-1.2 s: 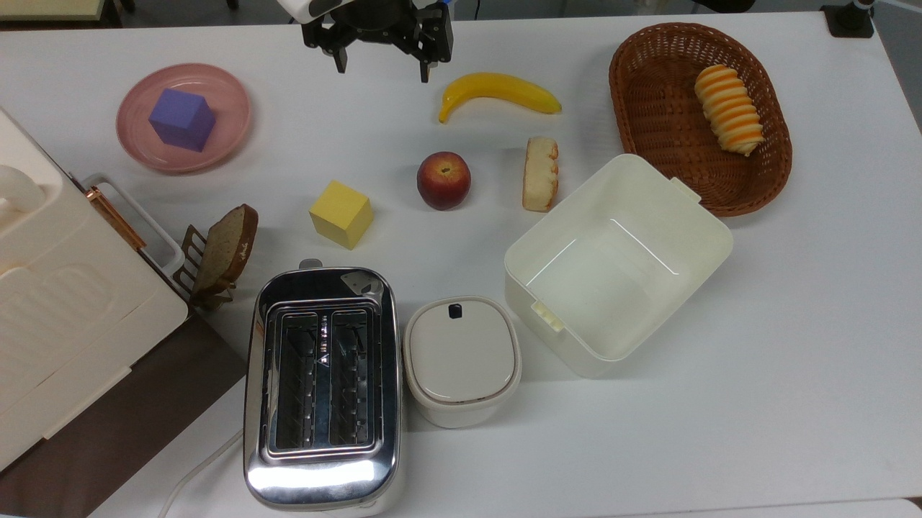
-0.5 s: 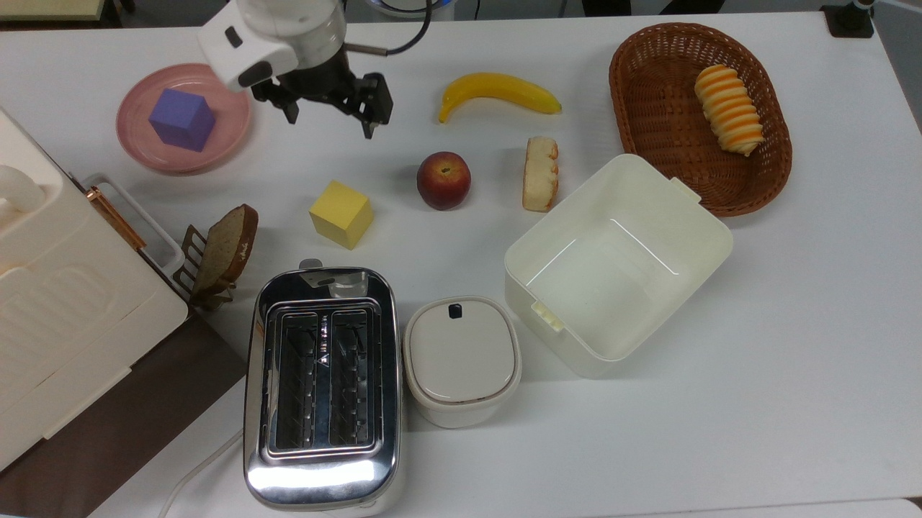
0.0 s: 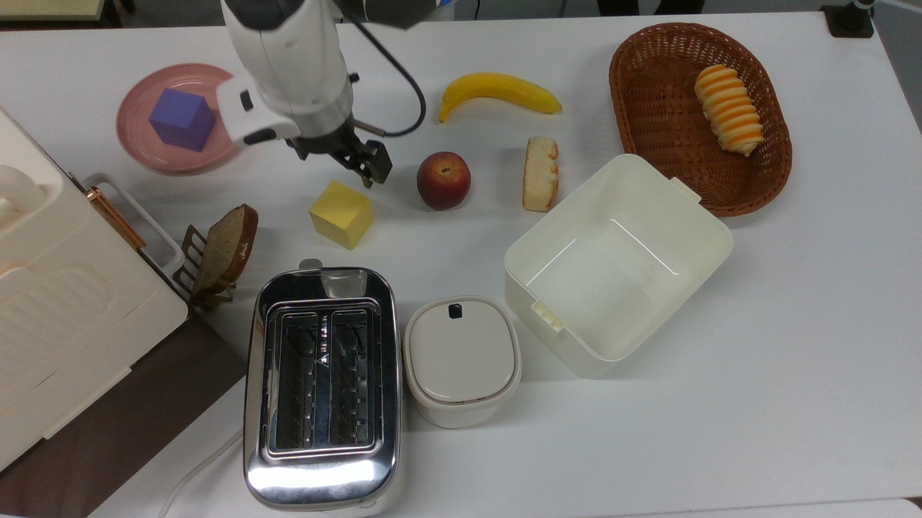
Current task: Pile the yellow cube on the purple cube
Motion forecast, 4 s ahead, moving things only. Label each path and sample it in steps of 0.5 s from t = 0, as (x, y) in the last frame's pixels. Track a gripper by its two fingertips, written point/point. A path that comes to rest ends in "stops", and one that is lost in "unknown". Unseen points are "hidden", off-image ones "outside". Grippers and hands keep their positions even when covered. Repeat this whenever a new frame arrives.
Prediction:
yellow cube: (341, 214) (341, 214) (333, 209) (245, 144) (171, 96) (160, 89) stops
gripper: (308, 153)/(367, 179) (310, 182)/(366, 207) (320, 195)/(359, 213) (231, 117)/(268, 132) (141, 74)/(176, 85) (133, 64)/(167, 73) (115, 58)/(174, 75) (115, 41)/(181, 55) (239, 11)/(315, 22)

